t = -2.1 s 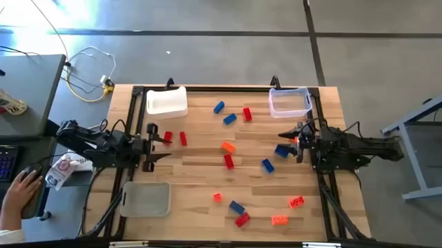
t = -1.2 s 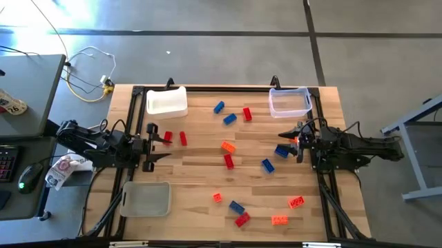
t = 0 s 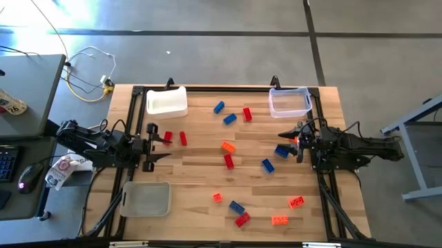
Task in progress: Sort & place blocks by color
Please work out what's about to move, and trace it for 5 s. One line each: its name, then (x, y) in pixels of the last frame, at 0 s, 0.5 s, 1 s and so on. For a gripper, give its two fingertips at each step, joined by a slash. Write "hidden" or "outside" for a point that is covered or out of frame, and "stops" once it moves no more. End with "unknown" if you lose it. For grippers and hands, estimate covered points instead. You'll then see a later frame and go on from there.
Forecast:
robot's left gripper: (173, 144)/(172, 154) (173, 144)/(172, 154) (173, 144)/(172, 154) (173, 144)/(172, 154) (173, 143)/(172, 153) (169, 132)/(169, 140) (161, 113)/(165, 119) (163, 117)/(169, 122) (161, 124)/(168, 127) (162, 130)/(170, 132) (161, 134)/(169, 136)

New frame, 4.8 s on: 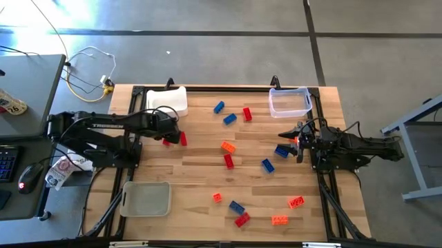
red block: (167, 138) (167, 138) (167, 138) hidden hidden hidden (176, 101) (172, 101) hidden hidden (172, 106)
robot's left gripper: (161, 133)/(169, 135) (163, 135)/(171, 137) (164, 137)/(172, 139) (166, 137)/(170, 140) (169, 136)/(173, 138) (177, 114)/(181, 117) (172, 96)/(176, 99) (168, 101)/(172, 104) (167, 102)/(172, 106) (166, 100)/(173, 104) (179, 98)/(185, 103)

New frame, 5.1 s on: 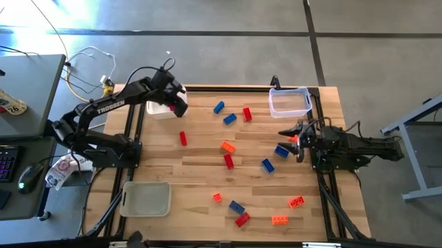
orange block: (296, 139) (296, 139) (296, 139) (296, 139) (296, 139) (296, 139) (296, 139) (296, 139) (296, 140) (297, 142) (291, 132)
robot's left gripper: (183, 101)/(188, 106) (195, 117)/(198, 124) (200, 136)/(201, 144) (201, 141)/(201, 149) stops
robot's right gripper: (278, 143)/(278, 133) (287, 132)/(285, 123) (288, 119)/(291, 111) (287, 118)/(294, 112) (287, 124)/(294, 117) (289, 134)/(296, 127) (290, 140)/(296, 132) (292, 142)/(298, 134) (292, 145)/(297, 137) (294, 144)/(296, 141) (295, 146)/(297, 143)

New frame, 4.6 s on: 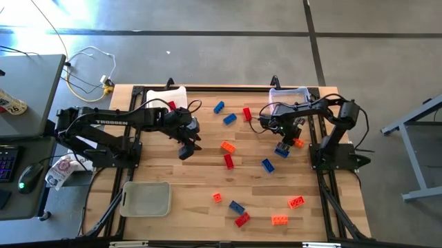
orange block: (297, 142) (289, 129) (281, 117) (274, 104) hidden hidden hidden hidden (289, 107) (294, 108) hidden
robot's left gripper: (201, 141)/(201, 149) (201, 140)/(201, 149) (203, 140)/(203, 148) (203, 134)/(205, 142) (207, 132)/(208, 140) (208, 131)/(209, 140) (209, 125)/(211, 134) (216, 118)/(218, 128) (219, 113)/(220, 124) (215, 106)/(218, 116) (217, 100)/(220, 112)
robot's right gripper: (295, 144)/(297, 141) (294, 146)/(297, 142) (286, 135)/(289, 132) (273, 107)/(276, 104) (278, 87)/(282, 85) (284, 92)/(288, 90) (283, 98)/(287, 96) (285, 101)/(289, 100) (282, 101)/(290, 100) (280, 94)/(288, 92) (268, 100)/(275, 97)

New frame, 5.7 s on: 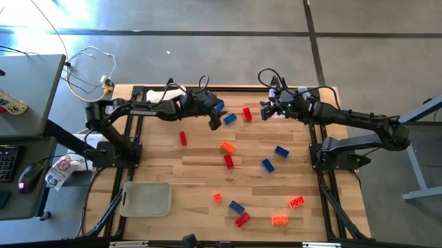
robot's left gripper: (223, 102)/(227, 112) (226, 107)/(230, 116) (226, 105)/(230, 113) (224, 111)/(228, 119) (224, 114)/(228, 122) (226, 115)/(229, 123) (227, 111)/(231, 120) (225, 115)/(228, 123) (225, 114)/(228, 122) (225, 115)/(226, 121) (225, 117)/(226, 121)

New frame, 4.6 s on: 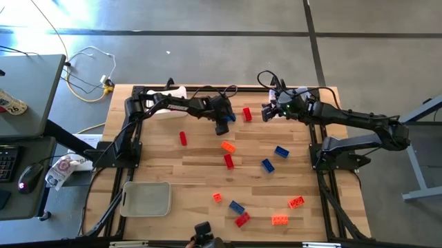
blue block: (229, 118) (228, 119) (226, 121) (222, 127) (209, 136) (185, 148) (167, 166) (155, 181) (150, 190) (150, 193) (150, 194)
robot's left gripper: (225, 116)/(226, 120) (225, 118)/(225, 122) (222, 120)/(222, 124) (219, 125)/(219, 129) (206, 132)/(206, 137) (180, 145)/(180, 150) (161, 164)/(161, 170) (150, 177)/(150, 183) (146, 191)/(145, 196) stops
robot's right gripper: (262, 105)/(270, 102) (263, 106)/(270, 102) (263, 106)/(270, 103) (258, 114)/(265, 110) (256, 120)/(263, 114) (247, 126)/(252, 119) (238, 128)/(242, 118) (230, 137)/(233, 125) (223, 142)/(226, 132) (223, 147)/(226, 138) (222, 147)/(225, 139)

